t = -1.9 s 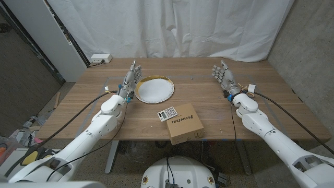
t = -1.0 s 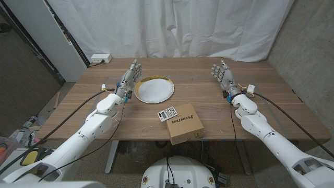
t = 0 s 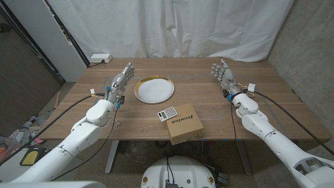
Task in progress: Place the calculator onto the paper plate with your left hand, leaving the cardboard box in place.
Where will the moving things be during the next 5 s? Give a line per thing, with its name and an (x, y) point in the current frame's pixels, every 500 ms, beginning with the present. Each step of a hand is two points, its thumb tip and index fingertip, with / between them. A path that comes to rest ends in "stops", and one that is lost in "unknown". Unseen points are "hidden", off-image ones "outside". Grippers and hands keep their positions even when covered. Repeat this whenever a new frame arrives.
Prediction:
left robot hand: (130, 63)/(133, 67) (130, 65)/(134, 69) (130, 68)/(135, 71) (132, 72)/(137, 74) (138, 76)/(138, 75) (139, 80)/(138, 77) (138, 84)/(137, 79) (136, 89)/(136, 82) (136, 95)/(134, 86) (136, 102)/(133, 90) (137, 108)/(133, 93)

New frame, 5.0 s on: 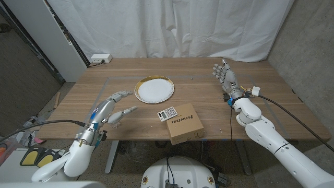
left robot hand: (137, 108)/(133, 93) (139, 113)/(136, 96) (140, 115)/(137, 96) (142, 117)/(142, 97) (145, 118)/(148, 98) (148, 119)/(152, 100) (150, 123)/(156, 103) (153, 125)/(158, 106) (157, 126)/(161, 108) (159, 126)/(164, 109) (160, 126)/(167, 109)

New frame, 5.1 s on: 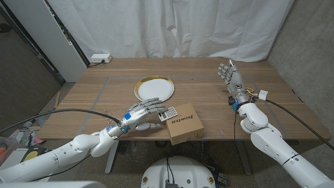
small white calculator: (168, 114) (168, 114) (167, 114) (163, 112) (160, 107) (159, 102) (157, 98) (155, 93) (152, 87) (148, 81) (143, 76)
left robot hand: (161, 125)/(168, 109) (162, 123)/(169, 110) (160, 118)/(169, 110) (158, 113)/(166, 109) (157, 108)/(162, 103) (155, 103)/(162, 99) (154, 99)/(160, 95) (152, 93)/(158, 90) (148, 88)/(155, 84) (144, 82)/(150, 78) (140, 77)/(146, 74)

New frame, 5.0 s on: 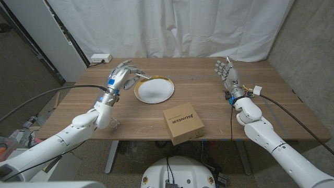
small white calculator: (143, 76) (141, 72) (144, 73) (147, 74) (151, 78) (154, 82) (155, 85) (156, 87) stops
left robot hand: (140, 77)/(146, 74) (138, 73)/(142, 70) (141, 74)/(145, 71) (144, 75)/(148, 73) (148, 79)/(152, 76) (151, 83)/(156, 81) (152, 86)/(157, 84) (151, 87)/(157, 85) (151, 88)/(157, 86) (152, 89)/(154, 85) (151, 90)/(154, 87)
right robot hand: (228, 57)/(218, 62) (228, 57)/(218, 62) (229, 59)/(220, 63) (235, 59)/(225, 63) (243, 58)/(232, 62) (247, 58)/(236, 61) (249, 57)/(237, 61) (248, 57)/(237, 61) (247, 57)/(236, 61) (245, 57)/(234, 62) (243, 57)/(233, 61)

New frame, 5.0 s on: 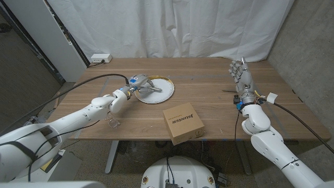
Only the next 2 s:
left robot hand: (151, 90)/(154, 87) (152, 90)/(154, 85) (152, 90)/(154, 83) (152, 89)/(154, 81) (149, 90)/(154, 79)

